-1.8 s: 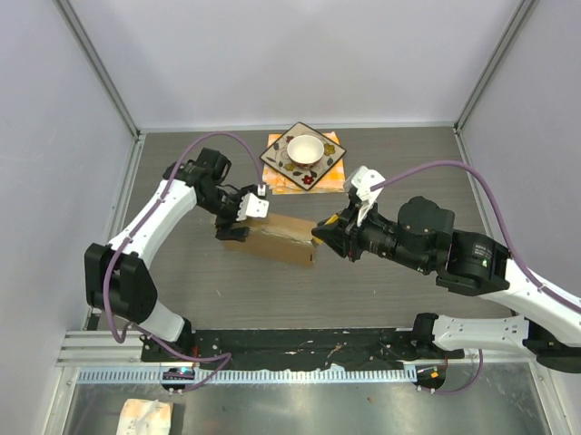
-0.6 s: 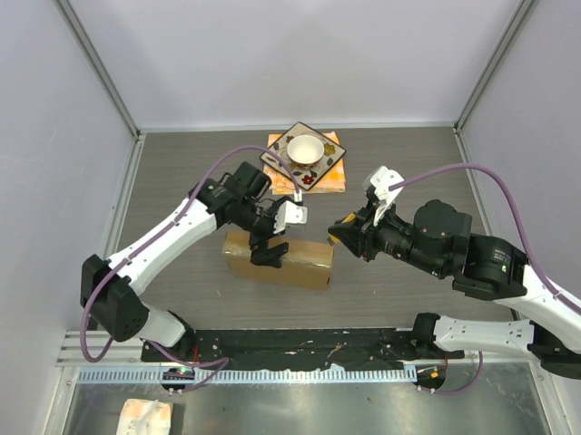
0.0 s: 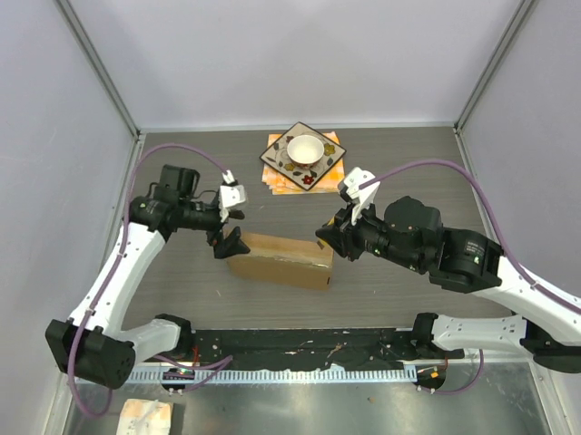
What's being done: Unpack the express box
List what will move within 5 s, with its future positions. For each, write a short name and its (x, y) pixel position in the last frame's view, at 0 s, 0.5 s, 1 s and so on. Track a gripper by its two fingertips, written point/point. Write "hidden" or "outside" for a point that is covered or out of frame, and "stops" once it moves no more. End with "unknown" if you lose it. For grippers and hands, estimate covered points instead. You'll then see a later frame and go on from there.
brown cardboard box: (279, 260) (279, 260) (279, 260) (279, 260) (279, 260) (278, 260) (277, 260) (277, 259) (278, 259) (280, 261) (279, 244)
yellow utility knife: (329, 230) (323, 230) (319, 231) (317, 232) (317, 232) (316, 232) (315, 231) (313, 230) (318, 234) (335, 251) (353, 255)
robot's left gripper: (244, 218)/(250, 250) (233, 217)/(234, 249) (233, 213)/(233, 247) (233, 206)/(234, 241) (240, 223)/(239, 258) (241, 230)/(239, 263) (242, 239)/(239, 270) (243, 245)/(240, 264) (240, 227)/(237, 250) (257, 234)/(262, 256) (268, 219)/(275, 243)
robot's right gripper: (318, 231)/(322, 227) (313, 230)/(317, 225) (307, 231)/(311, 227) (306, 232)/(310, 227) (305, 233)/(309, 228) (305, 233)/(309, 228) (305, 233)/(309, 228) (299, 230)/(303, 226) (301, 232)/(305, 227) (324, 251)/(328, 248) (342, 251)/(346, 248)

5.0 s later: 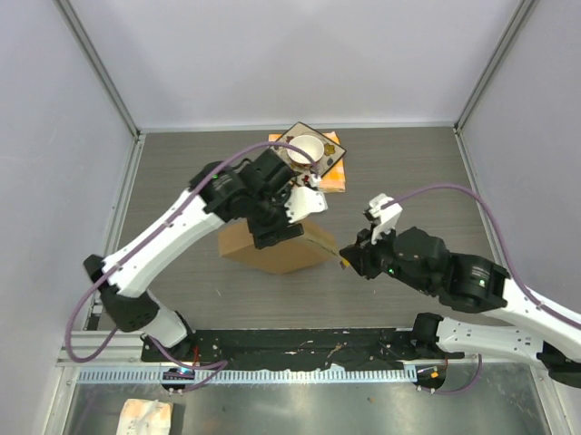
brown cardboard box: (279, 244) (296, 237) (309, 238) (310, 237) (292, 237) (287, 238) (286, 239) stops
yellow utility knife: (353, 255) (368, 250) (378, 248) (377, 244) (355, 227) (339, 222) (326, 220) (323, 218) stops
robot's left gripper: (270, 218)/(276, 243) (307, 210)/(313, 238) (303, 227)/(307, 259) (301, 224)/(305, 246) (275, 210)/(279, 226) (272, 222)/(273, 239) (276, 224)/(274, 241) (273, 224)/(272, 241) stops
robot's right gripper: (342, 250)/(347, 247) (357, 247)/(362, 245) (368, 244)/(372, 242) (368, 241)/(372, 238) (340, 220)/(345, 215) (314, 216)/(318, 211) (307, 213)/(311, 208) (310, 209)/(315, 204) (306, 210)/(310, 205) stops

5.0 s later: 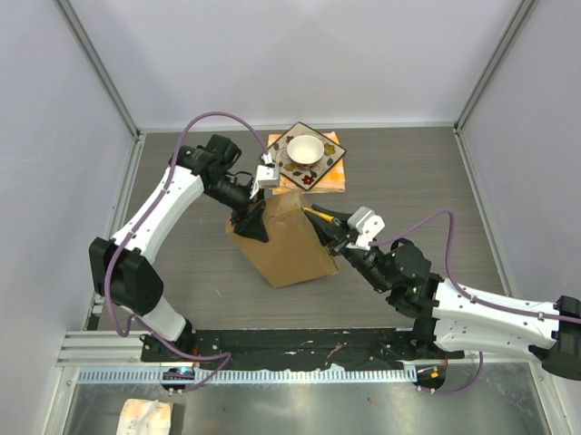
yellow utility knife: (322, 216) (326, 221) (328, 226) (327, 227) (320, 221) (310, 218) (309, 218) (307, 218) stops
robot's right gripper: (306, 211)/(310, 207) (309, 216)/(313, 212) (310, 223)/(315, 219) (313, 232)/(318, 228) (307, 246)/(311, 242) (294, 212)/(299, 207) (291, 213)/(295, 208) (292, 211)/(297, 206) (290, 214)/(294, 209) (290, 213)/(294, 208) (290, 209)/(295, 204)

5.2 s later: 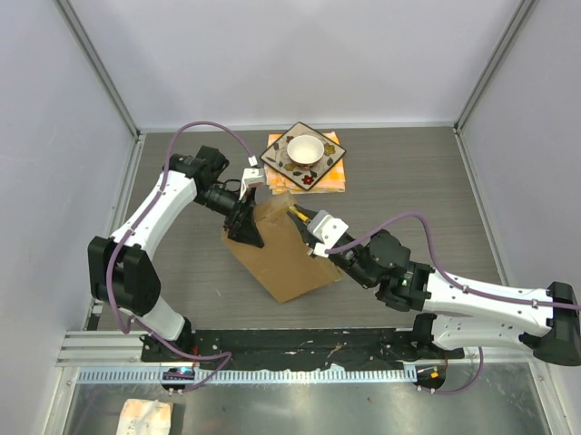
brown cardboard box: (281, 247) (282, 247) (282, 247) (275, 268) (268, 288) (266, 283) (264, 277) (262, 271) (260, 265) stops
yellow utility knife: (304, 217) (307, 219) (313, 221) (314, 235) (314, 250) (317, 262) (320, 274) (324, 286) (327, 298) (334, 300) (339, 291)
robot's left gripper: (265, 232)/(264, 246) (265, 232)/(264, 245) (266, 232)/(266, 246) (253, 255)/(259, 263) (251, 260)/(258, 268) (247, 270)/(253, 282) (250, 277)/(255, 293) (250, 241)/(257, 263) (253, 245)/(258, 268) (254, 247)/(257, 271) (255, 231)/(261, 266)
robot's right gripper: (290, 209)/(294, 204) (289, 210)/(294, 205) (297, 216)/(302, 212) (296, 243)/(300, 238) (296, 247)/(300, 243) (296, 273)/(301, 269) (301, 295)/(306, 292) (303, 326)/(306, 324) (323, 306)/(326, 302) (334, 305)/(338, 302) (336, 301)/(340, 298)

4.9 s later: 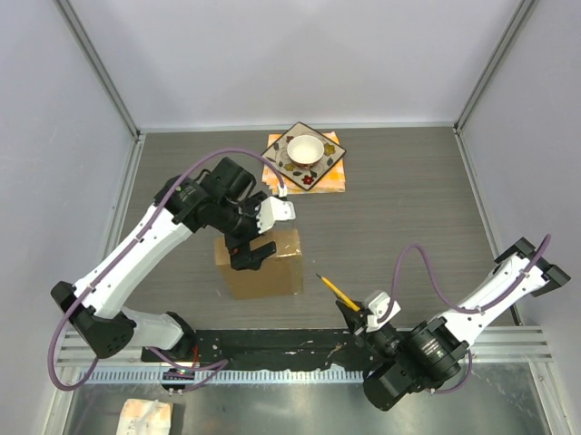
yellow utility knife: (340, 295) (323, 259) (291, 203) (283, 227) (276, 252) (278, 246) (278, 246) (280, 235) (289, 216) (288, 216) (284, 218)
robot's left gripper: (255, 234)/(260, 268) (242, 221)/(252, 260) (222, 195)/(240, 239) (246, 215)/(249, 263) (259, 241)/(257, 265) (261, 252)/(261, 254) (263, 257)/(263, 257) (259, 248)/(259, 249) (269, 236)/(269, 237) (268, 236)/(268, 237) (265, 228)/(265, 242)
robot's right gripper: (338, 301)/(341, 298) (319, 266)/(323, 263) (289, 214)/(292, 210) (279, 271)/(280, 267) (283, 265)/(284, 261) (282, 260)/(283, 255) (267, 252)/(272, 234) (288, 256)/(297, 226) (269, 242)/(277, 216) (267, 219)/(269, 205) (262, 219)/(263, 214)

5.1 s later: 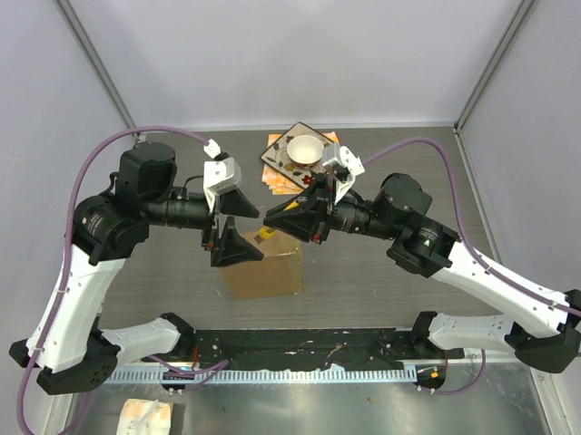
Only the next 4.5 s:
yellow utility knife: (282, 218) (302, 219) (319, 221) (330, 224) (340, 227) (331, 226) (312, 230) (287, 238) (277, 242) (279, 243)
robot's left gripper: (260, 216)/(264, 255) (239, 228)/(248, 265) (243, 229)/(250, 267) (251, 232)/(256, 267) (269, 240)/(269, 261) (247, 228)/(254, 243) (240, 237)/(246, 253) (237, 242)/(240, 257) (238, 245)/(239, 262) (238, 247)/(239, 263)
robot's right gripper: (266, 218)/(267, 213) (304, 214)/(306, 209) (306, 218)/(308, 213) (312, 224)/(314, 218) (326, 226)/(329, 221) (316, 225)/(319, 220) (286, 225)/(289, 220) (265, 234)/(268, 228) stops

